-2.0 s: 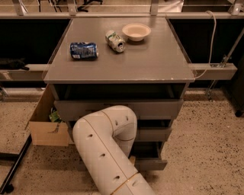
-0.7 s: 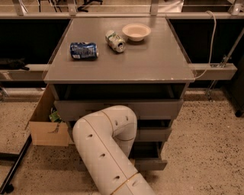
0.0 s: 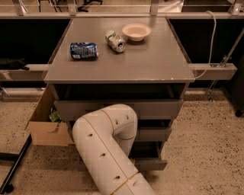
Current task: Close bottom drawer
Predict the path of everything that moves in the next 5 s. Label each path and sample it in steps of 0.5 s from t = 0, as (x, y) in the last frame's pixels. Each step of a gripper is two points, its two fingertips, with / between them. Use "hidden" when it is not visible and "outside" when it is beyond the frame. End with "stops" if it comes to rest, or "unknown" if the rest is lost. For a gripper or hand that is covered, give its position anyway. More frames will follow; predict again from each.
robot gripper: (132, 159)/(118, 160) (133, 157)/(118, 158) (135, 156)/(120, 157) (139, 158)/(124, 159) (137, 160)/(129, 161) (135, 161)/(131, 161) (134, 161)/(132, 161) (134, 161)/(132, 161) (131, 161)/(128, 161) (128, 160)/(125, 161) (132, 161)/(130, 162)

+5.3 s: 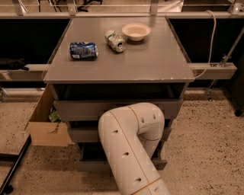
gray drawer with round knob: (121, 157) (121, 157) (121, 157) (121, 157) (121, 157) (121, 157) (121, 157) (121, 156) (121, 153) (121, 152) (121, 151)
robot gripper: (137, 162)/(135, 163) (144, 166)/(142, 167) (147, 168)/(145, 170) (149, 170)/(147, 171) (151, 171)/(149, 173) (151, 171)/(149, 173) (149, 169)/(147, 171) (146, 166)/(145, 168) (144, 161)/(143, 163) (143, 159)/(142, 161) (141, 158)/(140, 160)

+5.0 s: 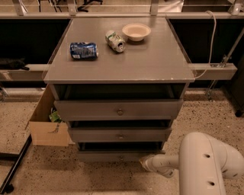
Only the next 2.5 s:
robot gripper: (141, 158)/(140, 160) (139, 156)/(138, 158) (138, 155)/(137, 157) (141, 157)/(140, 159) (150, 166)/(147, 168) (157, 173)/(153, 176)

